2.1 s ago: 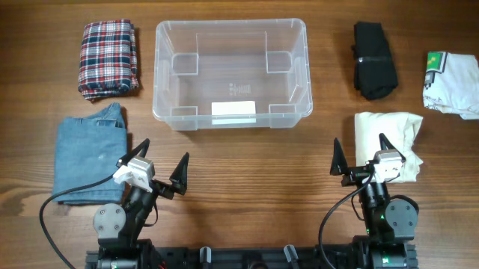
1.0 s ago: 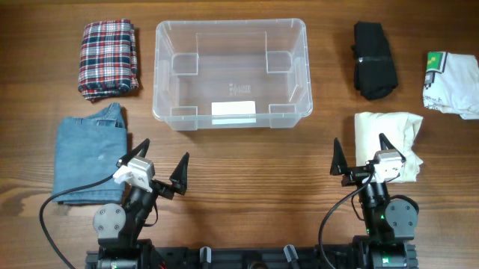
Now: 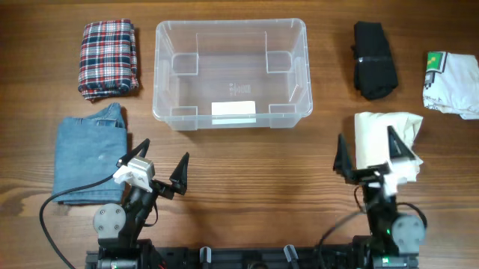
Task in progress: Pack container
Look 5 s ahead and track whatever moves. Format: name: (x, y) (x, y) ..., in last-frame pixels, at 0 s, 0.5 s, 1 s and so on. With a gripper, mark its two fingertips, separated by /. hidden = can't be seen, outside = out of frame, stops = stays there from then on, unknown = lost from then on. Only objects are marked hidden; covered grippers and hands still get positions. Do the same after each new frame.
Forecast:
rolled black garment: (375, 61) (375, 61) (375, 61) (375, 61) (375, 61) (374, 61) (372, 61) (373, 53) (380, 31) (260, 34) (224, 52)
robot's right gripper: (343, 134)/(388, 127) (373, 98)/(428, 94) (392, 18)/(437, 8) (380, 40)/(413, 33) (369, 55)/(399, 51) (372, 64)/(400, 63) (365, 67)/(390, 66) (365, 65)/(377, 66) (383, 26)/(387, 27) (263, 22)/(268, 22) (195, 63)/(202, 64)

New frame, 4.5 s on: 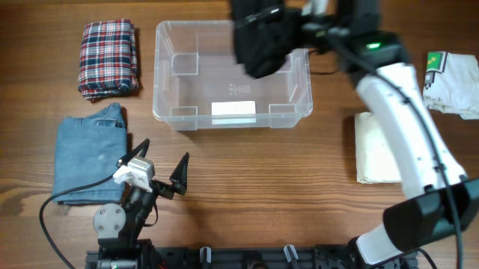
rolled black garment: (260, 34) (224, 52) (196, 67) (199, 70) (202, 72) (206, 72) (204, 72) (197, 70) (195, 70) stops
robot's right gripper: (263, 22)/(268, 22) (195, 63)/(202, 64) (196, 71)/(207, 73) (181, 62)/(199, 66) (199, 54)/(221, 53) (232, 78)/(235, 78) (230, 80)/(233, 80) (215, 78)/(218, 78) (218, 77)/(223, 75) (224, 66)/(229, 66) (213, 65)/(218, 65)

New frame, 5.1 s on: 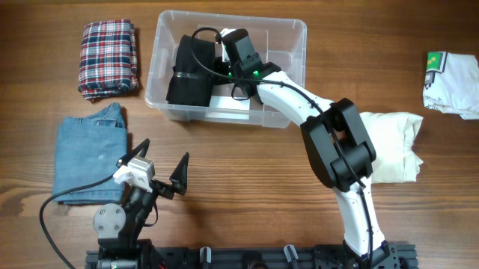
robot's right gripper: (211, 67)/(216, 66) (225, 59)/(243, 56) (280, 62)/(302, 62) (292, 62)/(313, 63) (293, 68)/(304, 68) (298, 69)/(309, 69) (300, 62)/(310, 61) (300, 60)/(312, 58) (335, 38)/(363, 36) (373, 101)/(404, 103) (371, 131)/(400, 134)

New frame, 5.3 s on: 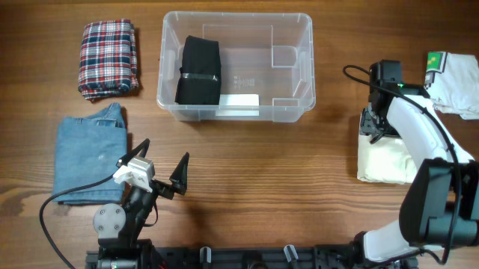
folded cream garment: (389, 148) (390, 148) (390, 148) (391, 149) (393, 146) (396, 143) (399, 140) (350, 90) (301, 41) (262, 57) (261, 66)
robot's right gripper: (374, 131)/(404, 133) (375, 131)/(406, 132) (373, 128)/(406, 130) (359, 125)/(395, 131) (365, 138)/(399, 146) (371, 143)/(394, 149) (382, 136)/(395, 141) (391, 63)/(402, 68) (281, 41)/(292, 43) (245, 56)/(255, 57) (249, 64)/(259, 65)

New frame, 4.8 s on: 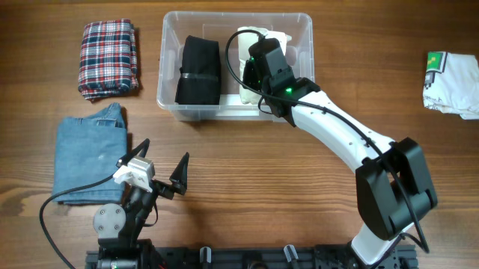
folded cream garment: (264, 65) (256, 68) (248, 70) (242, 74) (242, 76) (245, 75) stops
robot's right gripper: (250, 64)/(260, 65) (242, 68)/(254, 70) (232, 65)/(245, 68) (225, 54)/(239, 56) (216, 69)/(223, 68) (229, 70)/(237, 69) (227, 67)/(237, 65) (362, 7)/(402, 11) (424, 69)/(463, 70) (422, 83)/(458, 79) (422, 82)/(457, 81)

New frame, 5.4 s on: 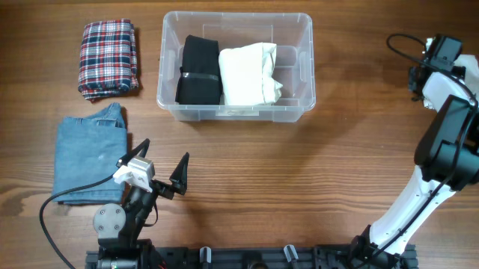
white shirt with green print: (452, 84) (453, 84) (465, 71) (417, 62) (352, 55) (287, 49) (284, 58) (277, 60) (276, 64) (270, 65) (270, 65)
robot's right gripper: (423, 81)/(458, 81) (433, 84)/(442, 85) (453, 77)/(456, 77) (450, 9)/(454, 10) (304, 26)/(308, 26) (281, 46)/(284, 46) (280, 55)/(283, 56) (260, 45)/(282, 52) (265, 30)/(282, 34) (248, 57)/(265, 60) (270, 18)/(294, 24)

